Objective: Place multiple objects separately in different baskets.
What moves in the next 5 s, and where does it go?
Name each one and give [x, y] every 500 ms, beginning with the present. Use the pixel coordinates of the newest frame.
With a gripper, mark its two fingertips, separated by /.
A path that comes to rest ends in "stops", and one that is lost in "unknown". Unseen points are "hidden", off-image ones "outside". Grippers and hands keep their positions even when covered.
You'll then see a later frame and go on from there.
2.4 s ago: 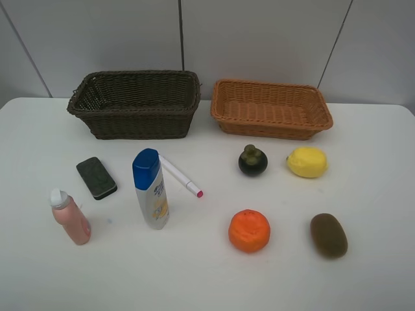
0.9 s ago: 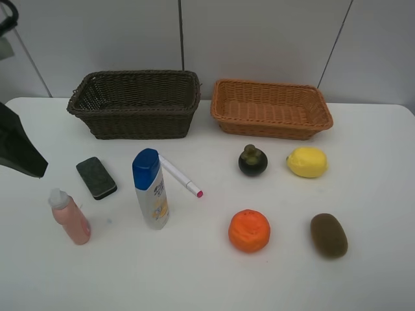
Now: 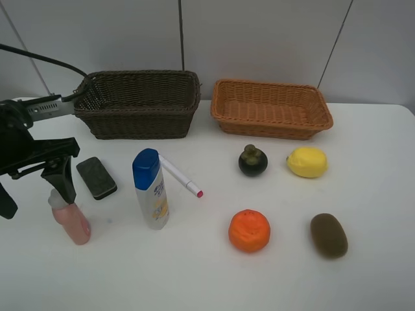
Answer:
pink bottle with white cap: [71, 218] [67, 215] [64, 213] [68, 163] [98, 54] [114, 80] [115, 87] [115, 94] stops
left gripper: [10, 217]/[71, 203] [24, 217]/[71, 206] [38, 217]/[71, 210] [53, 169]/[78, 163] [88, 60]/[107, 54] [98, 79]/[119, 73] [70, 85]/[106, 73] [42, 91]/[93, 73] [29, 180]/[84, 163] [54, 184]/[100, 164] [76, 188]/[113, 167]

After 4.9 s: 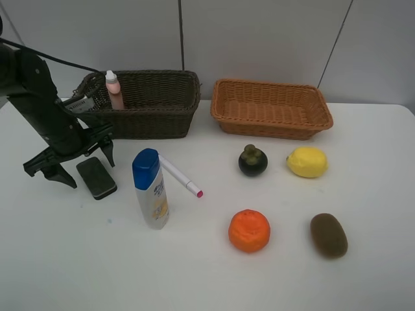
black and blue board eraser: [97, 178] [96, 179] [97, 158] [110, 79] [138, 79] [140, 107] [139, 111] hidden [139, 111] hidden hidden
left gripper: [75, 187]/[113, 166] [81, 190]/[111, 173] [88, 170]/[113, 157] [99, 88]/[126, 77] [120, 74]/[148, 66] [121, 68]/[154, 58] [124, 55]/[165, 48] [104, 139]/[158, 150] [96, 165]/[151, 184] [115, 181]/[165, 199] [133, 193]/[173, 207]

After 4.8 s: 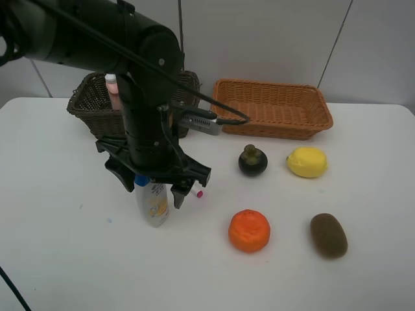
white shampoo bottle with blue cap: [151, 189] [155, 197] [173, 153] [176, 122] [179, 91] stops
left gripper: [131, 191]/[177, 208] [137, 196]/[165, 206] [150, 147]/[176, 152] [142, 111]/[173, 113] [134, 76]/[170, 73] [143, 68]/[184, 55] [141, 157]/[190, 153] [165, 177]/[206, 167] [170, 183]/[209, 173] [164, 187]/[202, 180] [163, 190]/[199, 184]

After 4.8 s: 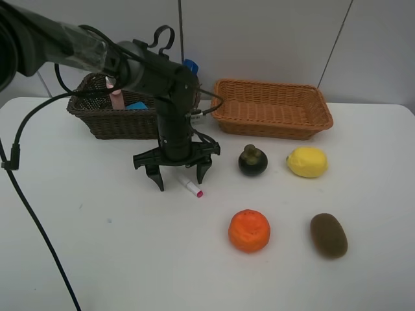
white marker with pink ends: [179, 176] [179, 174] [174, 131] [169, 88] [163, 45] [150, 66] [137, 86] [129, 97] stops
left gripper: [162, 190]/[200, 184] [165, 188]/[199, 182] [163, 147]/[189, 142] [161, 105]/[179, 102] [160, 64]/[169, 62] [129, 62]/[150, 60] [98, 59]/[132, 58] [80, 58]/[121, 56] outside outside outside

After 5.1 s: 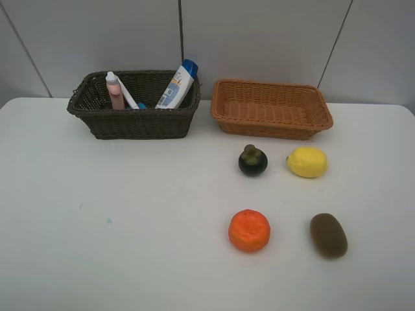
brown kiwi: [329, 235] [329, 235] [329, 235] [329, 235] [329, 235] [329, 235] [329, 235] [329, 235] [329, 235] [326, 236] [333, 180]
right gripper: outside outside outside outside outside [343, 205]/[396, 207] [300, 238]/[353, 238] [298, 238]/[350, 238] [295, 250]/[347, 249] [305, 254]/[341, 249] [312, 197]/[349, 191]

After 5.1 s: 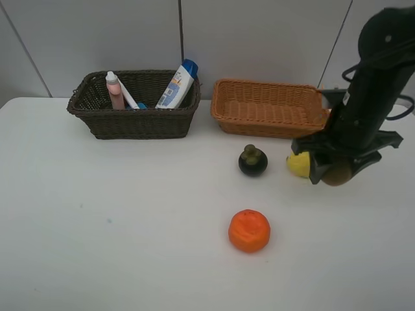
brown kiwi: [335, 166] [301, 87] [289, 94] [299, 107] hidden hidden hidden hidden hidden hidden hidden
orange tangerine: [249, 231] [249, 231] [249, 231] [249, 231] [249, 231] [249, 231] [249, 231] [249, 231] [249, 231] [261, 185] [272, 142]
right gripper: [314, 183]/[351, 176] [288, 97]/[315, 96] [276, 100]/[311, 99] [281, 129]/[324, 130] [253, 192]/[299, 182] [232, 234]/[278, 215] [232, 240]/[275, 220] [231, 247]/[272, 225] [229, 252]/[270, 229] [242, 203]/[281, 181] [253, 160]/[293, 137]

